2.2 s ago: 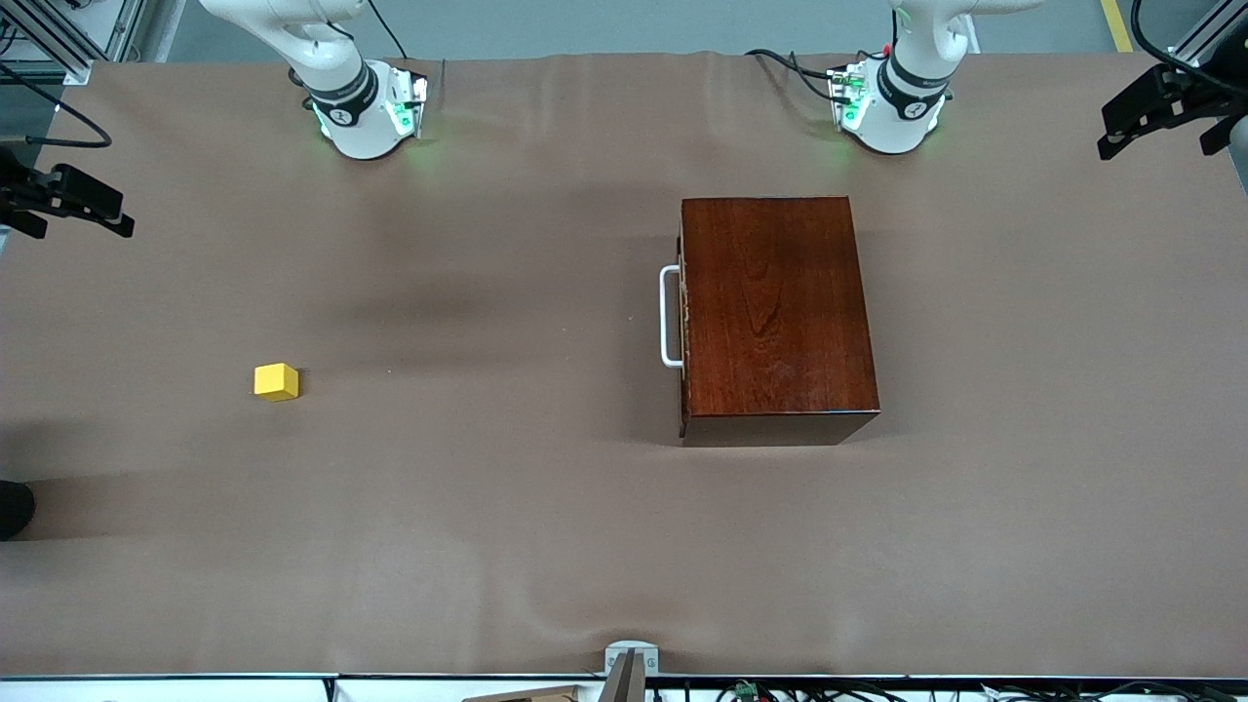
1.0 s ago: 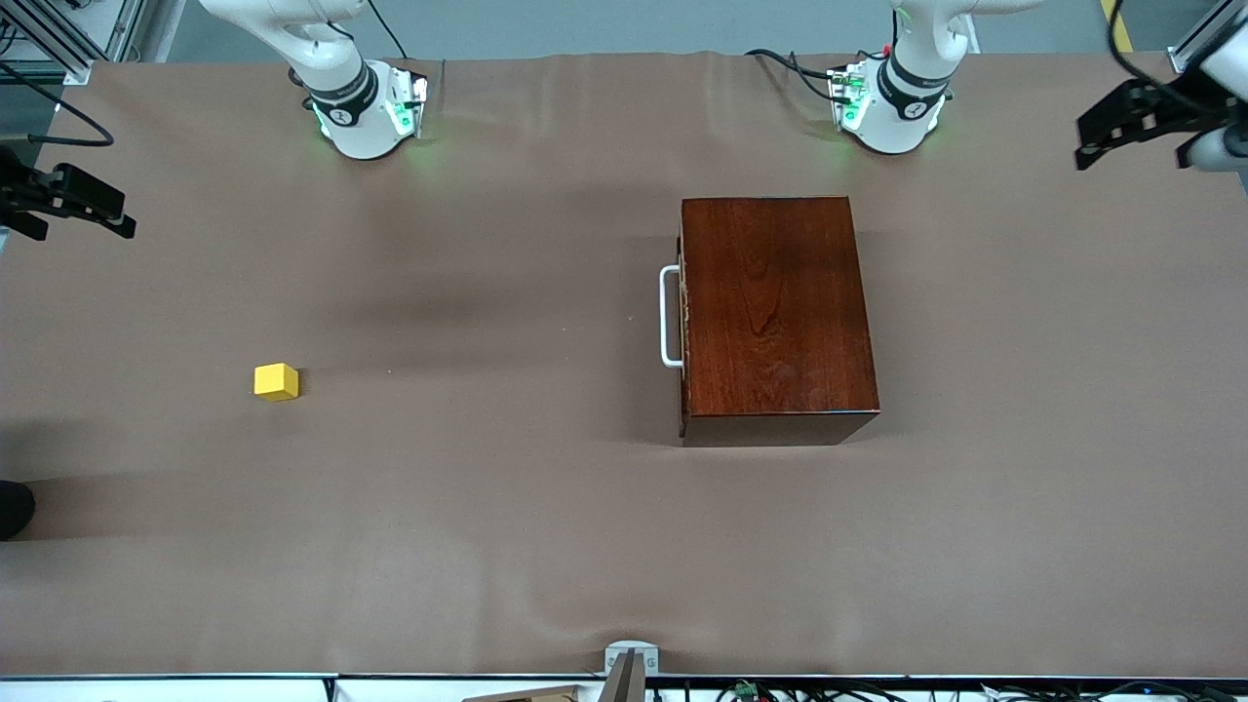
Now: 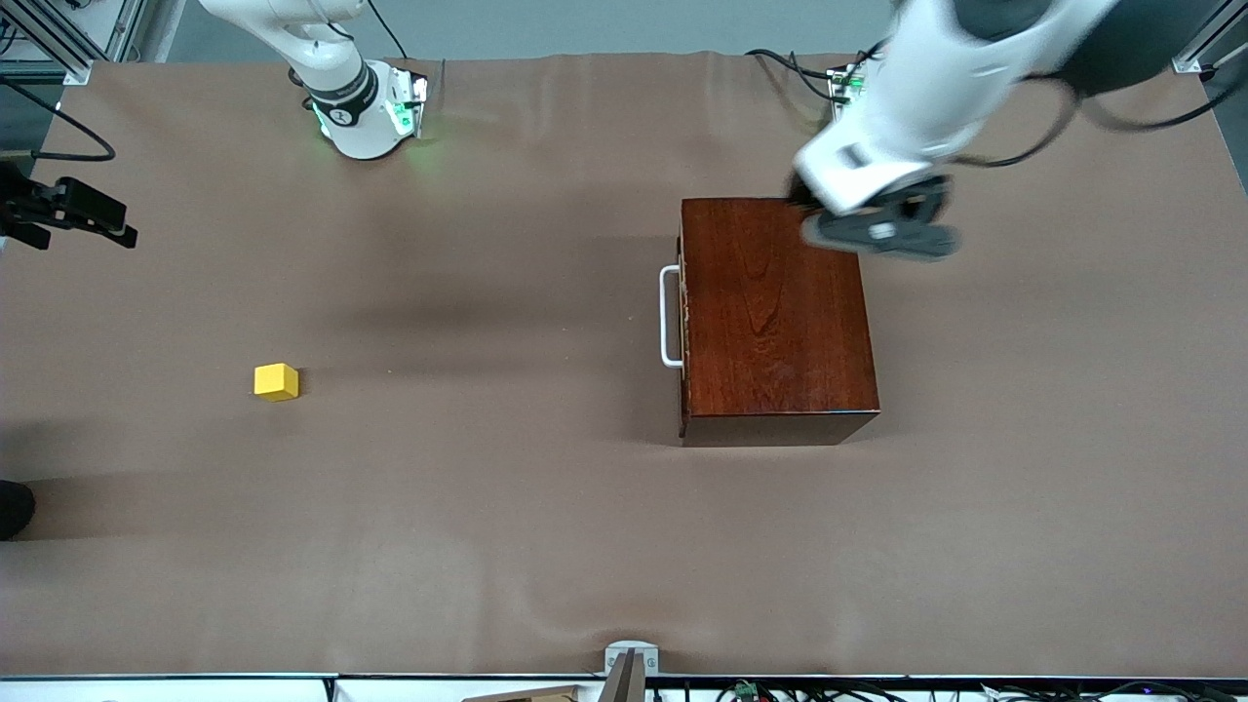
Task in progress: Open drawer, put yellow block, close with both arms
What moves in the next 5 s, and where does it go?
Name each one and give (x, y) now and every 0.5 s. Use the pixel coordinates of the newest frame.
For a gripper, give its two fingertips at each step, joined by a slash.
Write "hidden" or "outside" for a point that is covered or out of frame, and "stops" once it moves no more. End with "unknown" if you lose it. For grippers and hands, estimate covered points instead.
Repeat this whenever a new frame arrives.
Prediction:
wooden drawer with white handle: (761, 320) (761, 320) (761, 320) (761, 320) (759, 320) (745, 320) (717, 320) (690, 320) (668, 320) (655, 320) (651, 320)
robot's left gripper: (808, 216)/(886, 227) (645, 253)/(710, 257) (598, 306)/(655, 308) (612, 313)/(663, 312) (621, 315)/(670, 314) (598, 326)/(650, 317) (565, 332)/(617, 317) (542, 334)/(594, 317) (526, 333)/(578, 316) (500, 328)/(554, 313) (513, 331)/(570, 312)
robot's right gripper: (52, 242)/(132, 241) (51, 248)/(130, 248) (56, 287)/(131, 289) (61, 329)/(134, 333) (109, 343)/(174, 347) (142, 357)/(203, 361) (171, 364)/(228, 369) (201, 377)/(254, 382) (227, 379)/(277, 384) (244, 380)/(289, 384) (255, 383)/(283, 385)

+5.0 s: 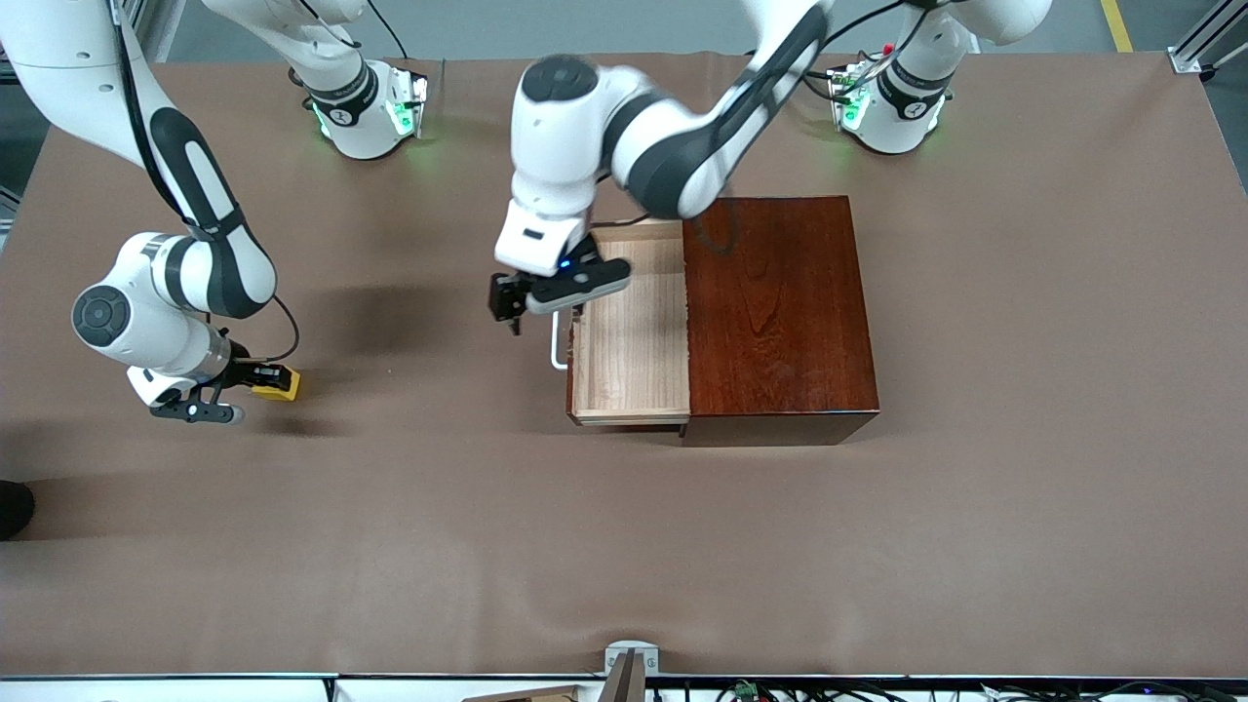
yellow block: (279, 384) (275, 380) (292, 362) (339, 344) (405, 326) (474, 308) (539, 293) (589, 287) (611, 291) (613, 302) (611, 306)
robot's left gripper: (515, 331)/(572, 312) (716, 313)/(788, 284) (961, 311)/(1045, 288) (1036, 281)/(1124, 267) (1024, 208)/(1110, 200) (1026, 196)/(1112, 188) (1025, 200)/(1110, 192) (1028, 202)/(1113, 194) (1034, 204)/(1119, 195) (1027, 207)/(1112, 198) (966, 203)/(1049, 204)
robot's right gripper: (255, 383)/(283, 385) (251, 379)/(280, 381) (262, 358)/(292, 361) (314, 340)/(344, 351) (391, 317)/(417, 338) (455, 295)/(474, 322) (526, 283)/(539, 314) (582, 275)/(591, 307) (604, 281)/(613, 312) stops

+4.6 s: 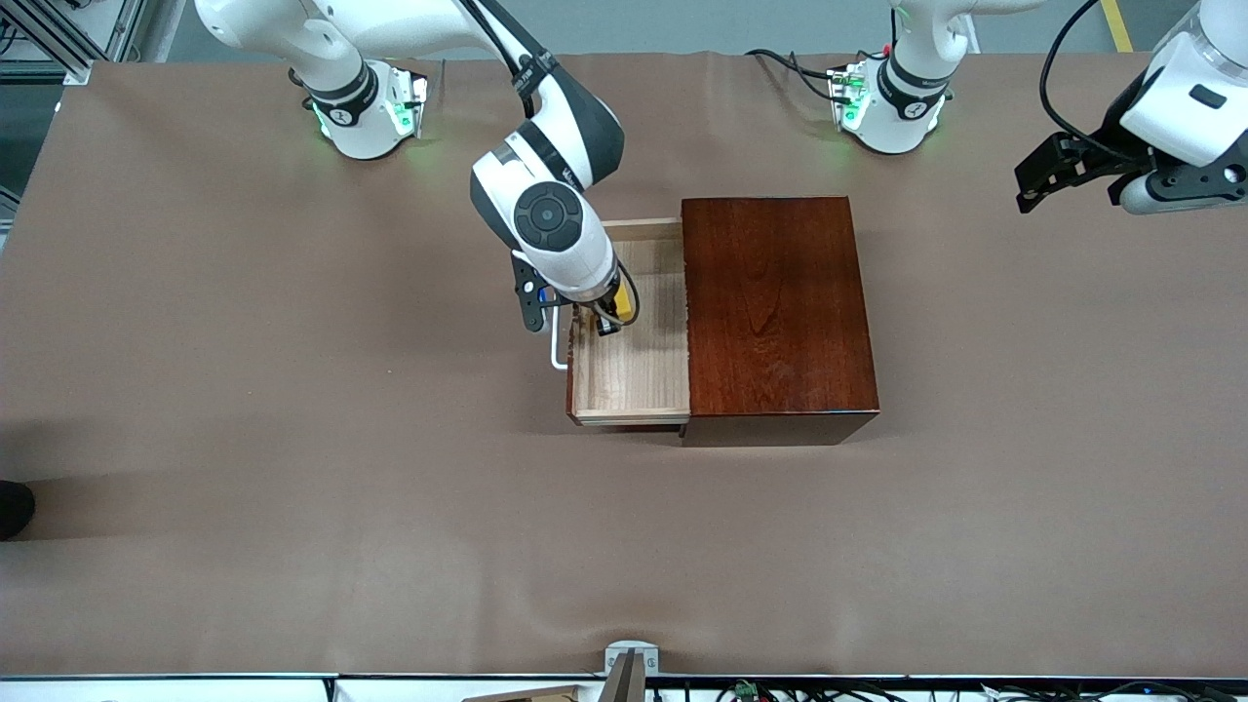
yellow block: (612, 304) (610, 306) (608, 308) (608, 308) (608, 308) (608, 308) (608, 308) (610, 308) (641, 308) hidden hidden
wooden drawer with white handle: (651, 320) (651, 320) (651, 320) (651, 320) (651, 320) (651, 320) (651, 320) (653, 320) (687, 320) (732, 320) (756, 320)
robot's left gripper: (1024, 206)/(1109, 198) (946, 207)/(1029, 209) (818, 213)/(896, 224) (665, 232)/(735, 230) (534, 263)/(591, 240) (480, 287)/(526, 259) (501, 325)/(538, 293) (513, 328)/(546, 293) (546, 336)/(575, 294) (601, 336)/(625, 289) (635, 337)/(654, 287)
robot's right gripper: (605, 288)/(612, 319) (606, 286)/(614, 321) (602, 283)/(612, 329) (516, 294)/(528, 357) (407, 300)/(424, 366) (325, 304)/(350, 368) (232, 297)/(272, 350) (139, 278)/(195, 310) (83, 250)/(158, 258) (89, 253)/(165, 252) (76, 249)/(152, 238)

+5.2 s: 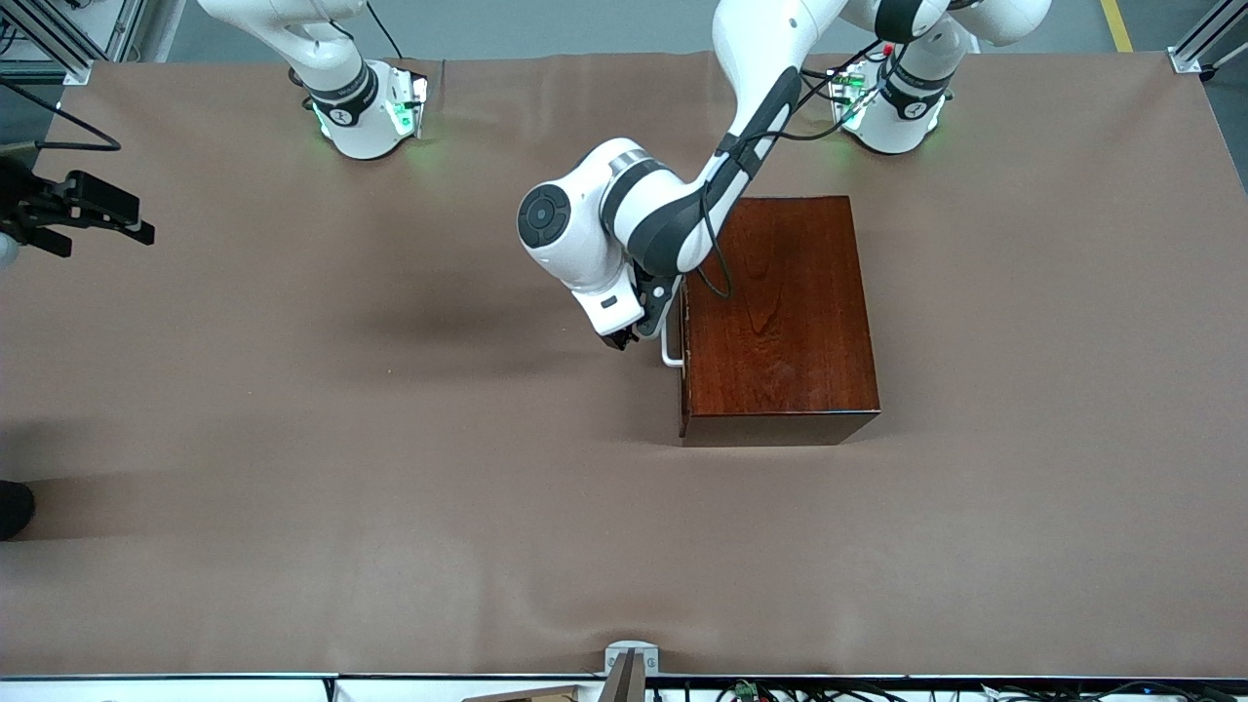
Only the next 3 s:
robot's left gripper: (633, 336)/(654, 286) (656, 324)/(696, 272) (878, 307)/(954, 273) (1023, 242)/(1114, 222) (1086, 215)/(1178, 208) (1084, 198)/(1176, 192) (1080, 178)/(1171, 174)

